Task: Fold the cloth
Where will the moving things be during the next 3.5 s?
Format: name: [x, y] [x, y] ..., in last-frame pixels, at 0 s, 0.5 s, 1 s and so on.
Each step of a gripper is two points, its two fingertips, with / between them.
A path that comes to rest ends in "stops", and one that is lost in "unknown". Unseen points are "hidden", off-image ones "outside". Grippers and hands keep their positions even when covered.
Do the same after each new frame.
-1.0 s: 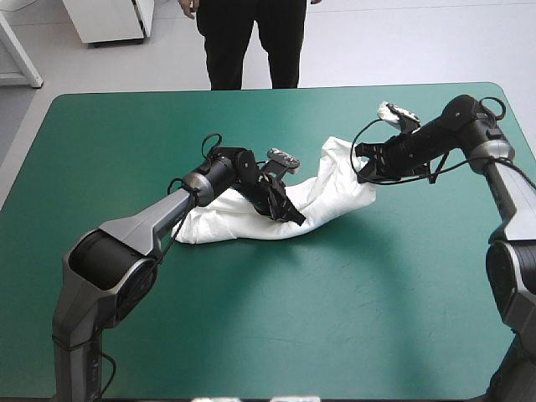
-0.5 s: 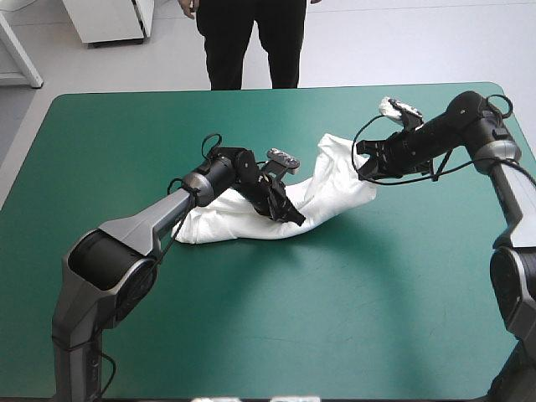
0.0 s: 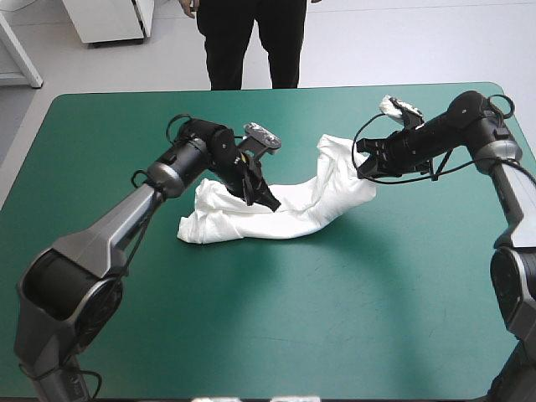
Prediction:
white cloth: [280, 202] [255, 206] [244, 209] [241, 212] [240, 213] [240, 213] [244, 211] [346, 196]
left gripper: [276, 209]/[279, 203] [199, 193]/[187, 152] [157, 205]/[149, 152] [159, 208]/[154, 155] [161, 212]/[157, 157] stops
right gripper: [358, 177]/[357, 171] [309, 171]/[307, 165] [264, 179]/[261, 171] [261, 182]/[257, 171] [289, 204]/[285, 192] [281, 217]/[279, 209] [291, 216]/[289, 211] [392, 207]/[390, 202]

